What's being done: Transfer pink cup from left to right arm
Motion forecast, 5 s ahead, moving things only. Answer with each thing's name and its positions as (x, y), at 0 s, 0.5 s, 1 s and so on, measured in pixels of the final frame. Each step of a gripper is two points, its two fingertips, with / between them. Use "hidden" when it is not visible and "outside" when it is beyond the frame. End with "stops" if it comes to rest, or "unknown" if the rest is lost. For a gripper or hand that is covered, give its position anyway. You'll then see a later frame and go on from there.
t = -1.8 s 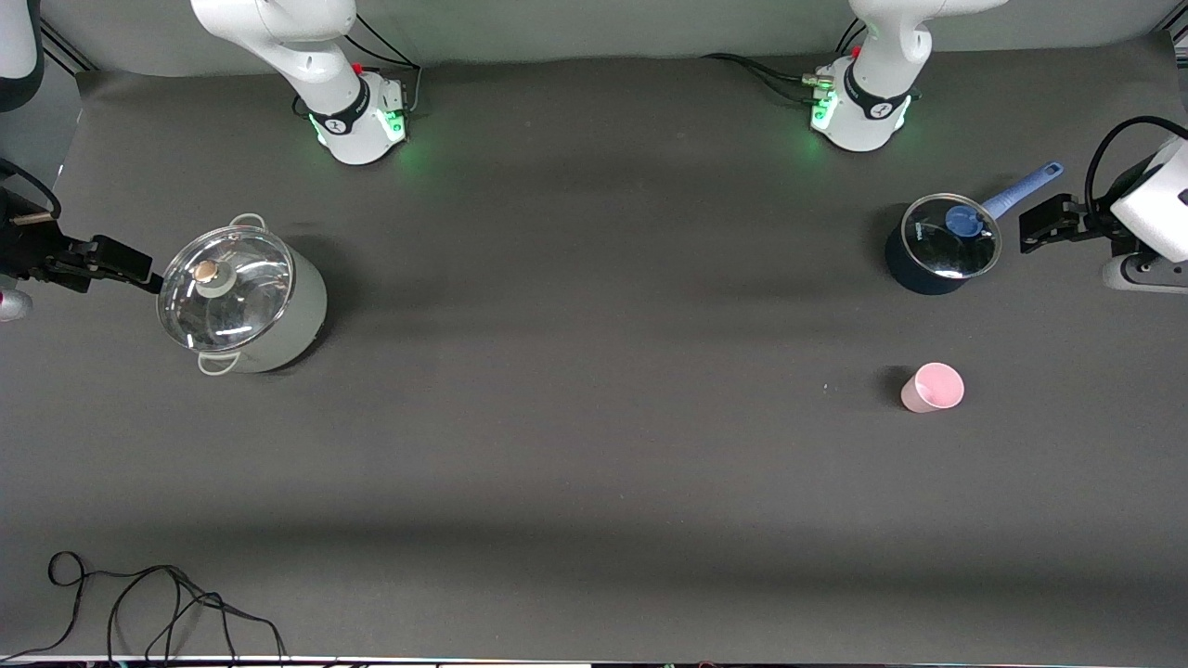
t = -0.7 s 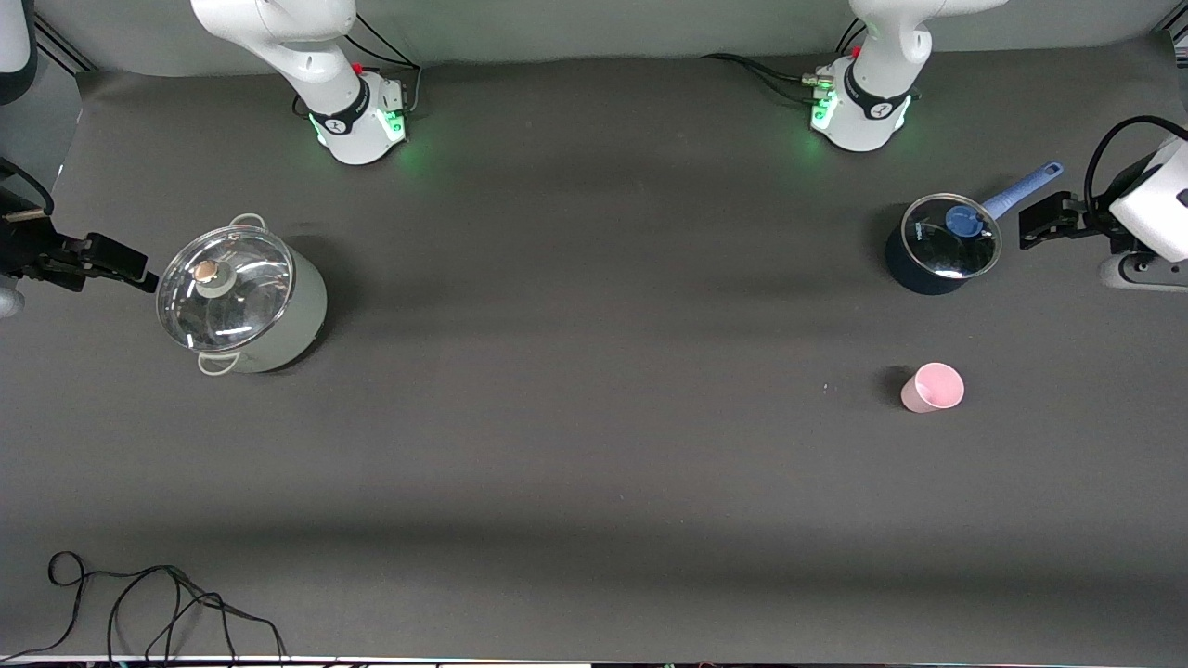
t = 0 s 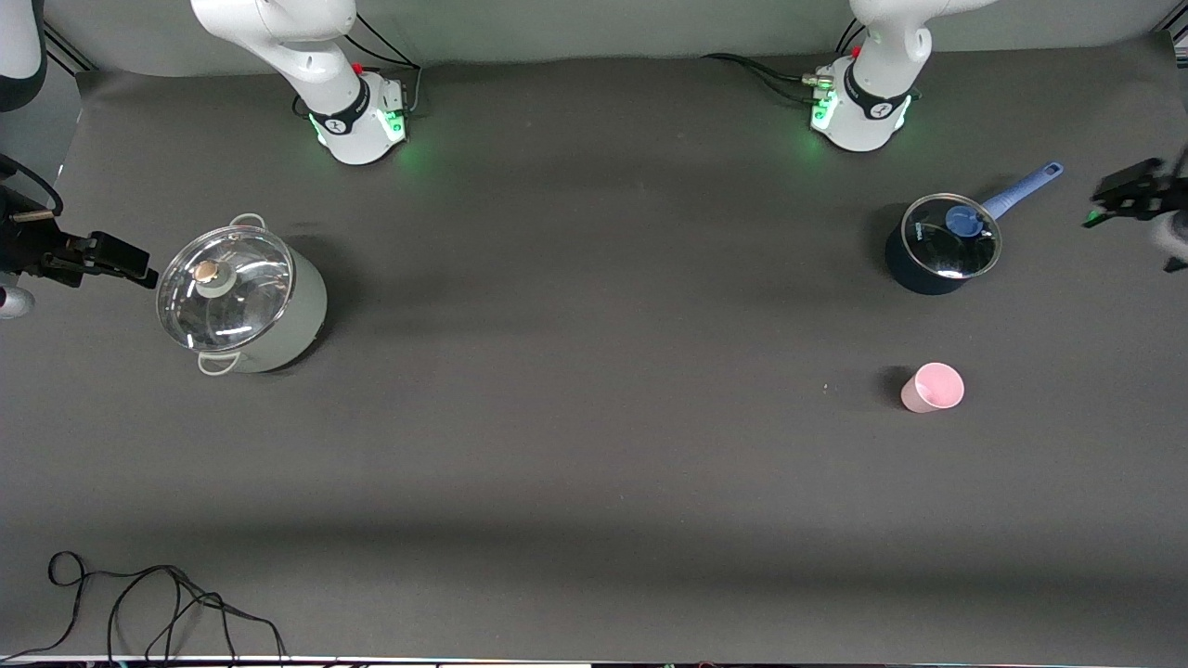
pink cup: (932, 388) (932, 388) (932, 388) (932, 388) (932, 388) (932, 388) (932, 388) (923, 391) (913, 395) (855, 445) (791, 501)
robot's left gripper: (1089, 223)/(1164, 263) (1152, 259)/outside (1101, 319)/(1125, 381) (1044, 355)/(1062, 409) (987, 371)/(1005, 421) (964, 370)/(980, 420) (929, 367)/(942, 414) (914, 368)/(926, 415) (892, 383)/(901, 416) (831, 432)/(842, 469) (763, 492)/(780, 535)

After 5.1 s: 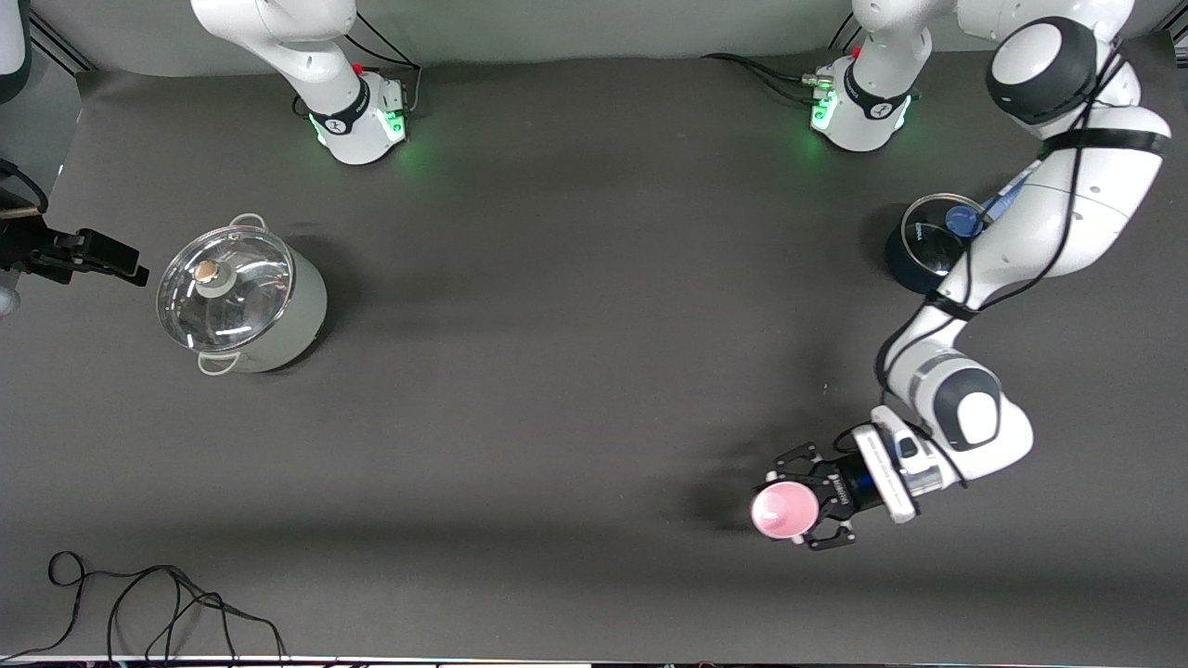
pink cup: (783, 508) (691, 505) (598, 501) (531, 444) (476, 394) (457, 375) stops
robot's left gripper: (753, 496)/(771, 540) (678, 519)/(703, 564) (574, 492)/(604, 532) (497, 434)/(529, 472) (454, 386)/(485, 422) (440, 376)/(472, 409) stops
robot's right gripper: (73, 277)/(143, 279) (73, 276)/(143, 279) (66, 275)/(138, 272) (61, 274)/(133, 270) (73, 275)/(146, 269) (133, 297)/(202, 310) (219, 289)/(270, 321) (335, 300)/(386, 336) (377, 340)/(423, 380) (409, 349)/(455, 387) (422, 364)/(442, 381)

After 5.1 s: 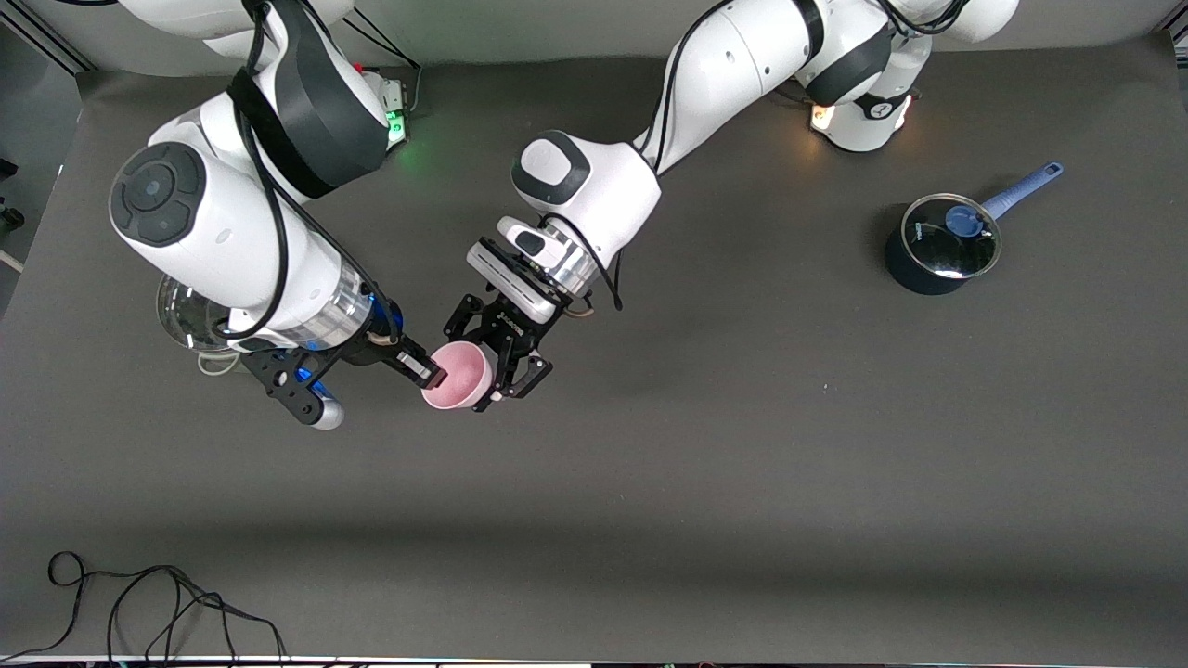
pink cup: (457, 375) (460, 377) (460, 377) (464, 386) (357, 442) (229, 465) (193, 448) (224, 462) (268, 454) (294, 446) (297, 443)
robot's left gripper: (439, 378)/(472, 411) (443, 381)/(476, 413) (443, 381)/(476, 414) (442, 375)/(489, 421) (478, 414)/(524, 462) (559, 470)/(599, 534) (754, 471)/(778, 549) (913, 385)/(925, 457) (987, 335)/(1012, 400) (1076, 307)/(1140, 356) (1059, 270)/(1136, 289)
robot's right gripper: (423, 365)/(441, 380) (432, 369)/(435, 372) (432, 369)/(435, 371) (435, 369)/(437, 371) (337, 425)/(339, 427) (187, 452)/(190, 454) (154, 432)/(157, 433) (194, 461)/(196, 462) (246, 455)/(248, 456) (269, 444)/(271, 444) (256, 447)/(278, 452)

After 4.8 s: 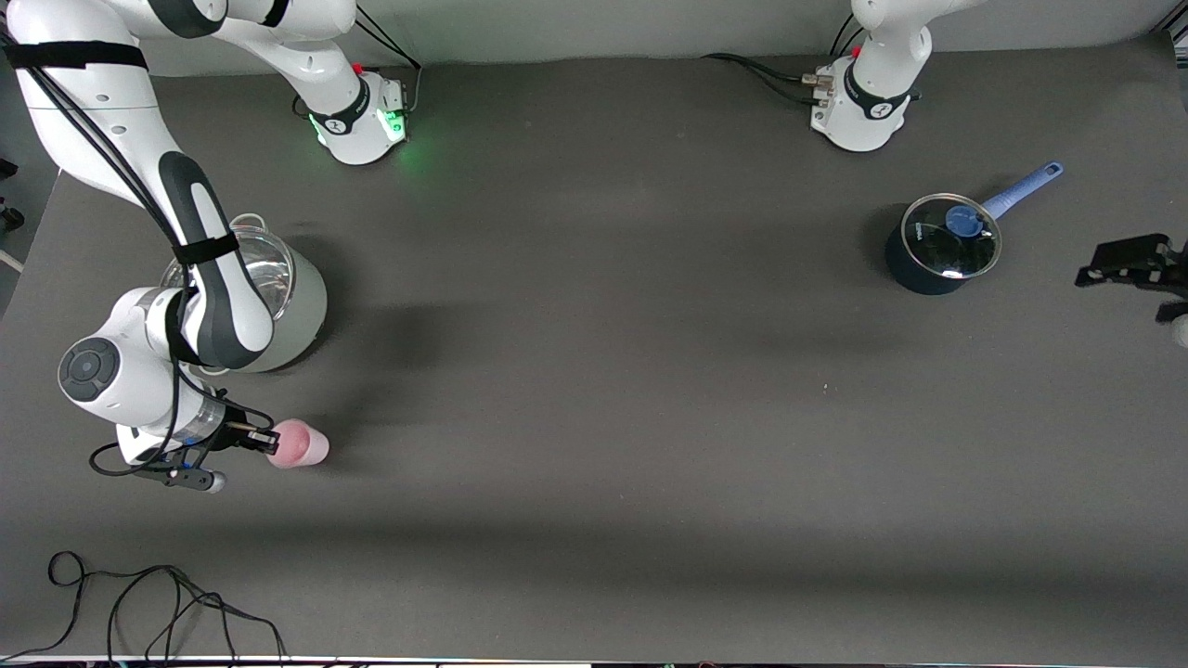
robot's left gripper: (1082, 281)/(1157, 315) (1037, 270)/(1116, 281) (1032, 267)/(1109, 276) (996, 273)/(1074, 283) (989, 270)/(1072, 277) (982, 278)/(1060, 285) (1033, 277)/(1113, 288) (1014, 292)/(1097, 298) (1001, 303)/(1082, 309) (1003, 303)/(1085, 309) (1004, 283)/(1087, 290)
robot's right gripper: (265, 446)/(272, 448) (246, 444)/(285, 452) (237, 420)/(286, 428) (145, 389)/(205, 395) (91, 332)/(158, 336) (87, 303)/(157, 304) (79, 317)/(148, 317) (82, 318)/(151, 319) (73, 331)/(142, 333) stops

